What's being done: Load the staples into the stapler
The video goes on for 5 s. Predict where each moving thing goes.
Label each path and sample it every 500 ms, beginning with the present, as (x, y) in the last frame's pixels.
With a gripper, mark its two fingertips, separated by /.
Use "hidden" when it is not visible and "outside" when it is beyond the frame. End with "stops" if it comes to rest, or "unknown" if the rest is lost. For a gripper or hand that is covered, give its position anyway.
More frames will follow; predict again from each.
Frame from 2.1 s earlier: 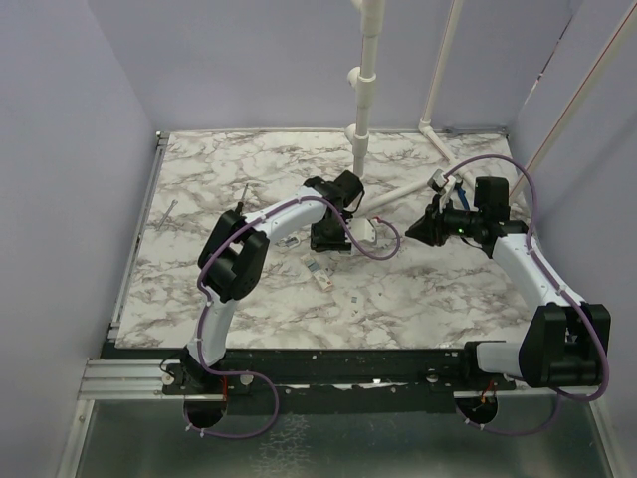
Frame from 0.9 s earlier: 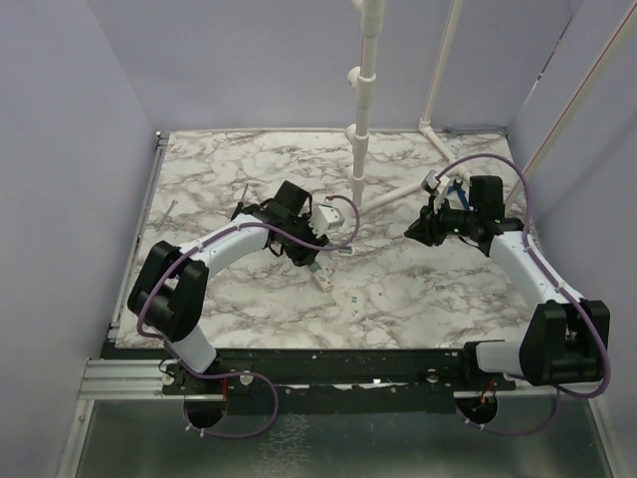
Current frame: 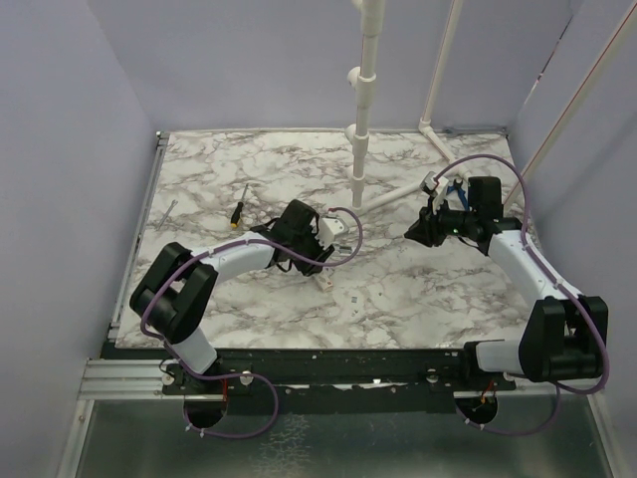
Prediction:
robot's left gripper: (316, 262)/(321, 270) (314, 260)/(317, 265) (313, 259)/(315, 263) (311, 261)/(314, 264) (310, 260)/(313, 264) (311, 259)/(314, 263) (309, 259)/(313, 263) (311, 261)/(311, 261) (314, 249)/(315, 249) (316, 256)/(316, 256) (336, 263)/(336, 264)

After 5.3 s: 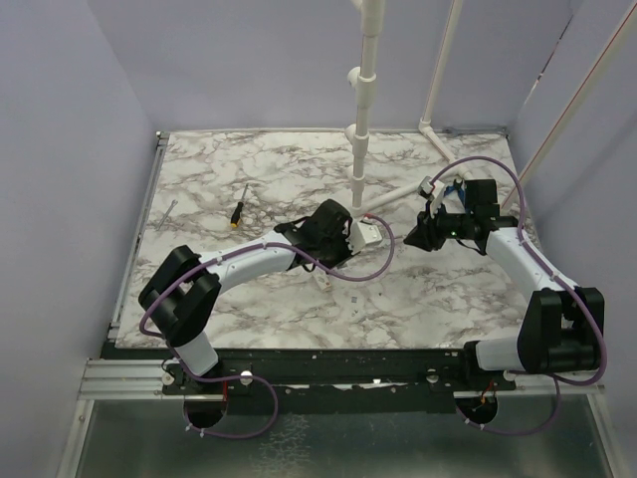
robot's left gripper: (343, 261)/(343, 262) (342, 261)/(342, 261) (318, 266)/(318, 266) (309, 260)/(310, 261) (313, 260)/(313, 260) (321, 265)/(321, 265) (339, 272)/(340, 272) (334, 280)/(334, 280) (326, 273)/(329, 280) (327, 272)/(331, 283) (334, 269)/(339, 282)

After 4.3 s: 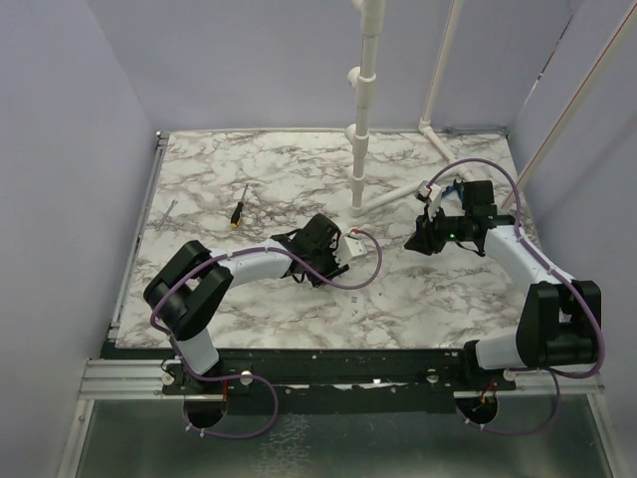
silver staple strip: hidden hidden hidden hidden hidden hidden hidden hidden (350, 273) (371, 263) (371, 267)
robot's left gripper: (326, 271)/(330, 281) (332, 271)/(336, 283) (330, 273)/(334, 283) (326, 283)/(329, 290) (327, 285)/(330, 292) (328, 287)/(331, 293) (329, 285)/(331, 290) (330, 287)/(331, 289) (346, 272)/(347, 273) (370, 261)/(370, 262) (369, 267)/(370, 268)
robot's right gripper: (405, 245)/(409, 241) (405, 246)/(409, 242) (405, 247)/(409, 242) (405, 246)/(409, 241) (405, 246)/(409, 241) (405, 246)/(409, 241) (405, 246)/(409, 241) (404, 248)/(407, 242) (396, 253)/(397, 245) (384, 259)/(383, 249) (382, 265)/(380, 253)

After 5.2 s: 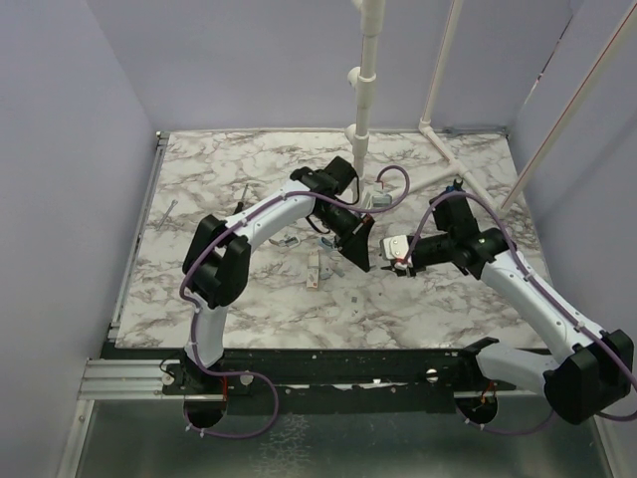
robot's left gripper: (369, 269)/(369, 269) (369, 270)/(370, 271) (370, 270)/(371, 270) (370, 271)/(370, 271) (370, 272)/(371, 272) (370, 269)/(371, 272) (341, 232)/(346, 241) (329, 213)/(333, 240) (360, 236)/(353, 259) (364, 249)/(359, 263) (362, 251)/(359, 261)
robot's right gripper: (381, 268)/(379, 256) (378, 273)/(376, 262) (376, 272)/(375, 266) (376, 272)/(375, 267) (376, 271)/(375, 269) (376, 272)/(376, 270) (373, 275)/(373, 274) (366, 267)/(366, 267) (366, 261)/(366, 261) stops

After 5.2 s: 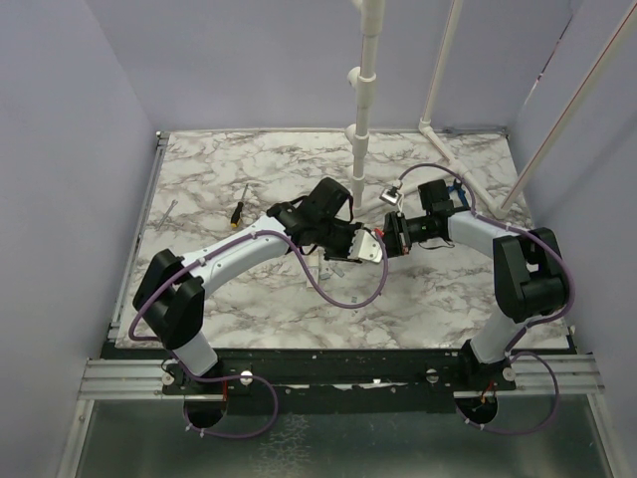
robot's left gripper: (362, 251)/(360, 260) (361, 252)/(360, 259) (361, 254)/(360, 258) (360, 254)/(359, 257) (340, 250)/(340, 253) (341, 243)/(341, 245) (344, 240)/(344, 242) (343, 246)/(343, 249) stops
robot's right gripper: (366, 259)/(366, 259) (367, 258)/(366, 258) (367, 258)/(366, 258) (373, 248)/(372, 247) (384, 252)/(385, 248) stops

